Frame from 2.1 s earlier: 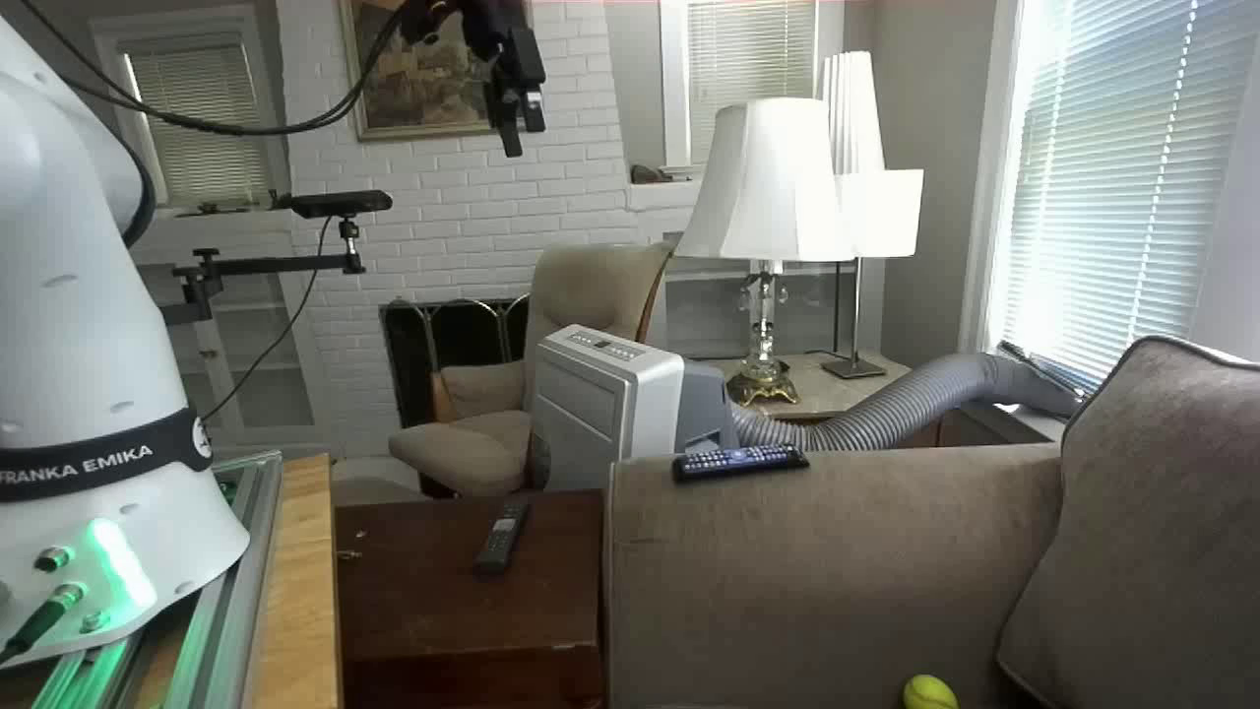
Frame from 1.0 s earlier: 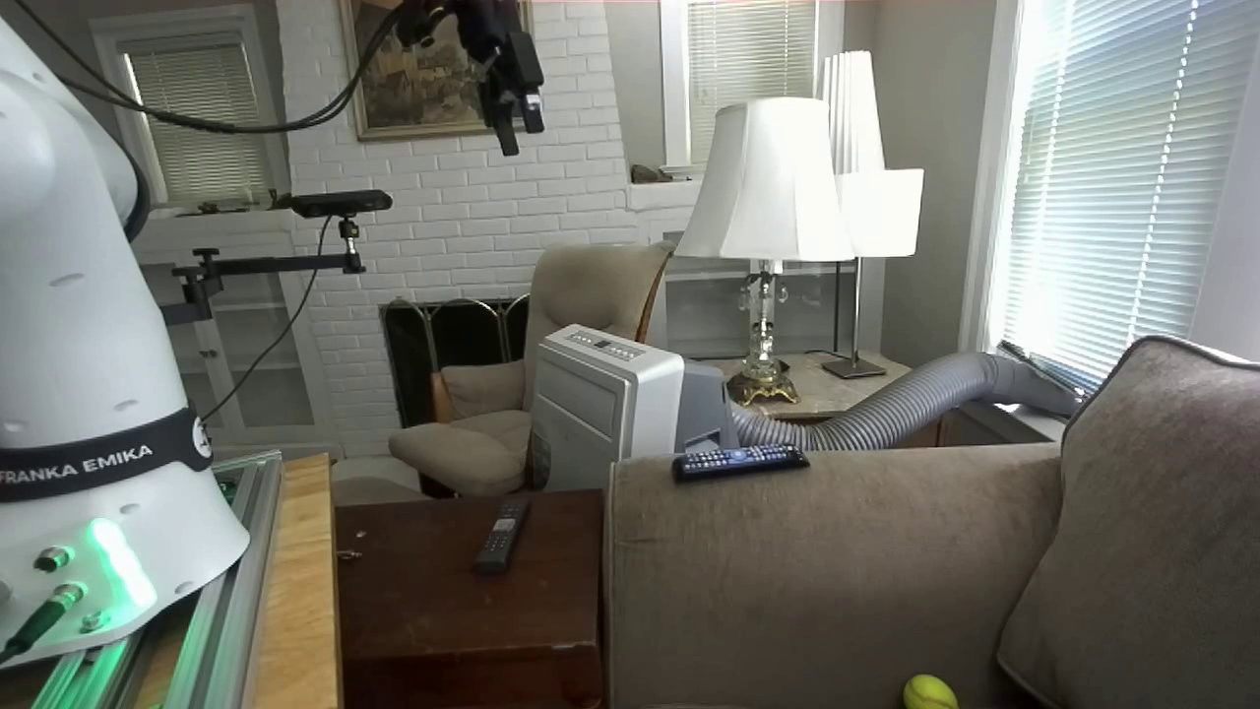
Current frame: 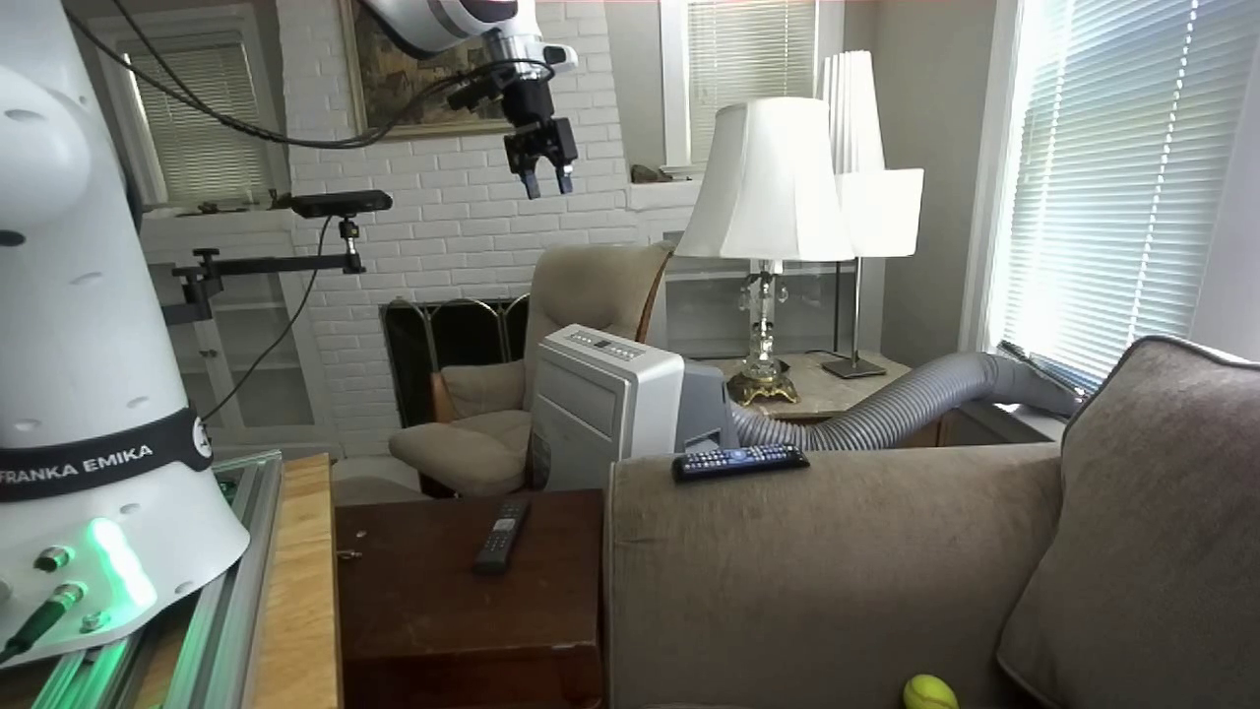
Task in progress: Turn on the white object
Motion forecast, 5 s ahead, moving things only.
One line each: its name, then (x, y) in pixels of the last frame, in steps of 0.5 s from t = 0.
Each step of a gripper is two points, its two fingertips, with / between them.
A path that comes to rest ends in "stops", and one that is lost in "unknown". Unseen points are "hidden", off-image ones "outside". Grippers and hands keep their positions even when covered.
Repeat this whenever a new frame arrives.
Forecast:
gripper: (568, 192)/(539, 198) (574, 223)/(560, 224) (568, 237)/(568, 237) (570, 252)/(570, 252) (563, 274)/(562, 274) (564, 294)/(564, 294) (567, 309)/(567, 309) (568, 318)/(568, 318) (573, 325)/(573, 325) stops

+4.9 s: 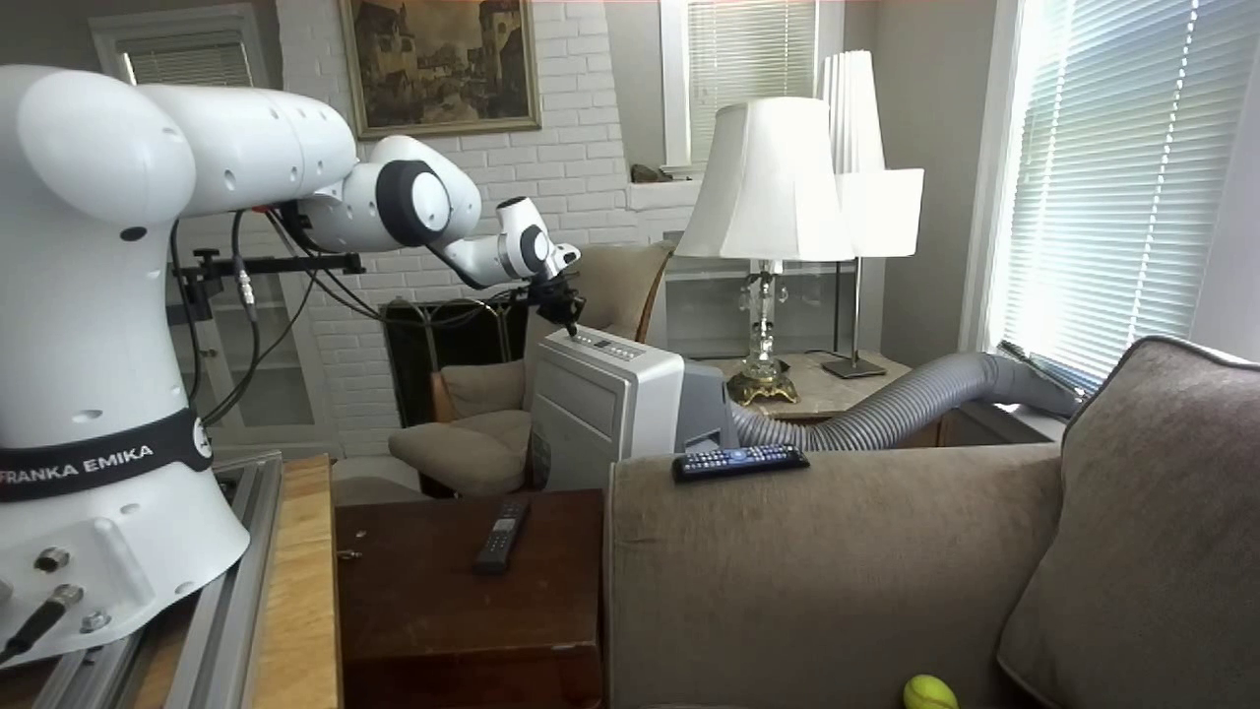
gripper: (574, 332)/(574, 332) (574, 333)/(574, 333) (574, 333)/(574, 333) (574, 333)/(574, 333) (572, 334)/(572, 334) (567, 332)/(567, 332) (571, 329)/(571, 329) (575, 331)/(574, 331) (575, 331)/(575, 331) (593, 301)/(593, 301) (619, 225)/(619, 225)

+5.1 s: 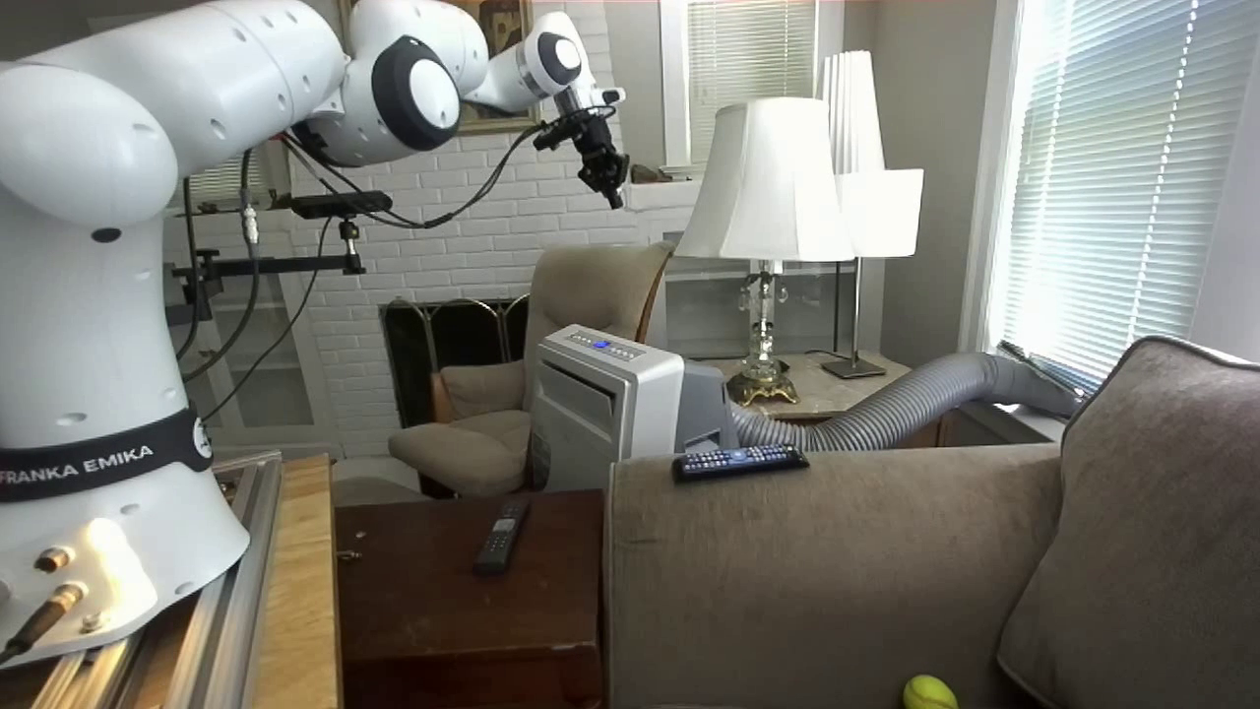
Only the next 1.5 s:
gripper: (621, 204)/(619, 204) (627, 122)/(608, 131) (634, 60)/(603, 76) (645, 27)/(613, 44)

